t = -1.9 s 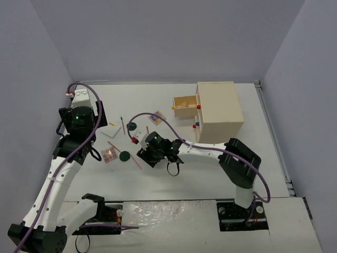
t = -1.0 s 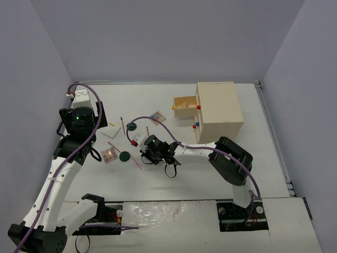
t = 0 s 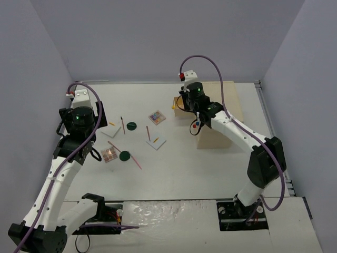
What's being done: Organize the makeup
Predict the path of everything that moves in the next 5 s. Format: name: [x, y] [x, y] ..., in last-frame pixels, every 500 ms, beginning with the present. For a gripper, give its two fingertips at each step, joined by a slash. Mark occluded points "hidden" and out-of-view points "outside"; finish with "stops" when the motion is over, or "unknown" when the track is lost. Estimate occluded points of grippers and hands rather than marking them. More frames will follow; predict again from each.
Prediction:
robot's right gripper: [186, 100]/[186, 100] [183, 104]/[183, 104] [178, 104]/[184, 102] [136, 135]/[144, 125] [132, 143]/[138, 134] [132, 131]/[139, 124] [133, 128]/[134, 128] [139, 120]/[139, 120] [172, 102]/[172, 102] [188, 103]/[188, 103] [184, 104]/[184, 104]

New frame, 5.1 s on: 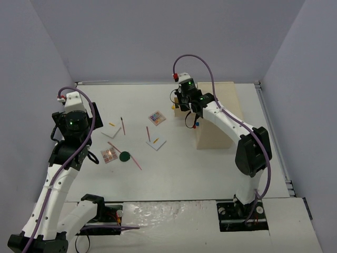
dark green round puff: [125, 156] [125, 156] [125, 156] [125, 156] [125, 156] [124, 157] [124, 155] [125, 138] hidden hidden hidden
robot's left gripper: [70, 120]/[92, 114] [70, 120]/[92, 114] [72, 120]/[93, 114] [67, 125]/[89, 118] [62, 129]/[84, 120] [62, 129]/[84, 120] [62, 129]/[84, 120] [64, 128]/[86, 120] [73, 127]/[94, 121] [74, 127]/[95, 121] [76, 126]/[97, 121]
robot's right gripper: [183, 105]/[184, 105] [181, 105]/[185, 103] [167, 109]/[177, 104] [132, 143]/[138, 135] [125, 158]/[128, 151] [124, 157]/[126, 153] [124, 155]/[124, 155] [131, 124]/[131, 124] [183, 97]/[183, 97] [188, 98]/[188, 98] [184, 100]/[189, 98]

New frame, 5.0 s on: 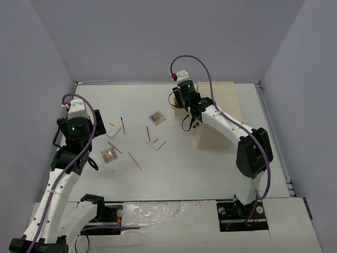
dark green round puff: hidden [180, 104] [180, 104] [186, 104] [192, 104] [196, 104] hidden hidden hidden hidden hidden
small drawer with yellow knob: [185, 106] [186, 106] [187, 106] [193, 106] [199, 105] [204, 105] [207, 104] stops
robot's left gripper: [76, 126]/[97, 121] [102, 114]/[121, 113] [138, 109]/[154, 111] [156, 101]/[169, 105] [170, 104]/[183, 109] [183, 104]/[196, 109] [180, 102]/[193, 107] [177, 113]/[188, 114] [190, 123]/[198, 121] [194, 125]/[198, 123] [196, 124]/[199, 121]
robot's right gripper: [184, 100]/[189, 98] [195, 85]/[215, 81] [223, 86]/[242, 89] [213, 90]/[229, 91] [210, 90]/[224, 90] [209, 89]/[224, 90] [211, 89]/[225, 89] [214, 90]/[230, 90] [218, 94]/[235, 93] [210, 100]/[227, 97] [210, 100]/[227, 97]

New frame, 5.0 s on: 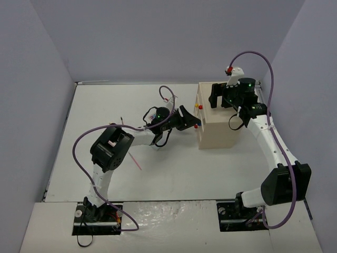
wide drawer with blue knob: [211, 123] [211, 124] [212, 124] [212, 124] [210, 124] [203, 125] [195, 125] [191, 126] stops
robot's left gripper: [196, 124]/[200, 122] [198, 124]/[200, 122] [199, 124]/[200, 123] [199, 124]/[200, 124] [198, 124]/[198, 124] [189, 124]/[190, 124] [179, 125]/[179, 124] [173, 126]/[173, 125] [160, 124]/[168, 122] [110, 117]/[129, 114] [74, 128]/[96, 122]
robot's right gripper: [210, 99]/[226, 97] [209, 99]/[226, 96] [209, 99]/[226, 96] [204, 100]/[220, 97] [201, 103]/[218, 98] [203, 100]/[221, 97] [203, 100]/[221, 97] [203, 100]/[221, 96] [203, 100]/[221, 96] [186, 102]/[204, 94] [137, 152]/[146, 141]

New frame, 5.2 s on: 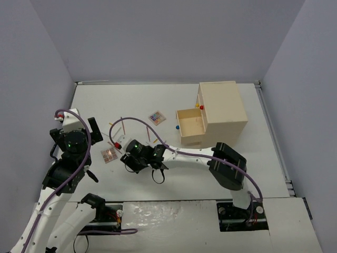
long thin pink brush: hidden hidden hidden [137, 160] hidden [190, 126] hidden [190, 127] [190, 127] hidden [190, 127]
short pink makeup stick: [148, 134] [148, 134] [148, 134] [148, 134] [148, 134] [148, 134] [148, 134] [148, 134] [148, 134] hidden [187, 128]
robot's left gripper: [70, 132]/[93, 126] [68, 133]/[90, 126] [67, 133]/[89, 126] [68, 133]/[90, 126] [71, 132]/[93, 126] [72, 132]/[93, 126] [73, 132]/[94, 126] [73, 133]/[94, 126] [73, 133]/[94, 126] [77, 132]/[98, 127] [93, 132]/[112, 128]
robot's right gripper: [134, 164]/[140, 157] [133, 163]/[135, 160] [135, 159]/[135, 159] [147, 142]/[147, 142] [190, 117]/[190, 117] [182, 115]/[191, 113] [147, 123]/[154, 119] [146, 132]/[151, 130] [147, 134]/[147, 134] [159, 113]/[159, 113] [189, 117]/[191, 117]

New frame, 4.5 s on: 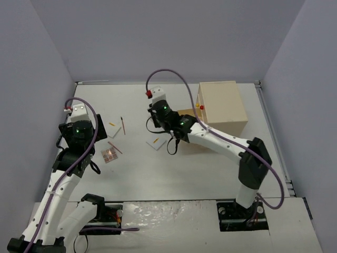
pink brush with dark bristles: [123, 126] [123, 126] [123, 126] [123, 126] [123, 126] [123, 126] [131, 122] [149, 117] [165, 117] [168, 117] [170, 117]
robot's left gripper: [76, 132]/[97, 127] [91, 132]/[111, 129] [107, 123]/[125, 119] [121, 125]/[129, 124] [124, 129]/[128, 128] [123, 127]/[126, 126] [128, 125]/[128, 125] [151, 115]/[151, 115] [164, 118]/[164, 118] [168, 120]/[168, 120] [167, 119]/[167, 119]
robot's right gripper: [157, 116]/[157, 116] [190, 117]/[190, 117] [181, 116]/[200, 111] [187, 109]/[208, 105] [188, 113]/[208, 108] [188, 114]/[208, 108] [187, 115]/[206, 109] [173, 118]/[188, 112] [165, 116]/[175, 114] [163, 113]/[170, 112] [166, 113]/[166, 113]

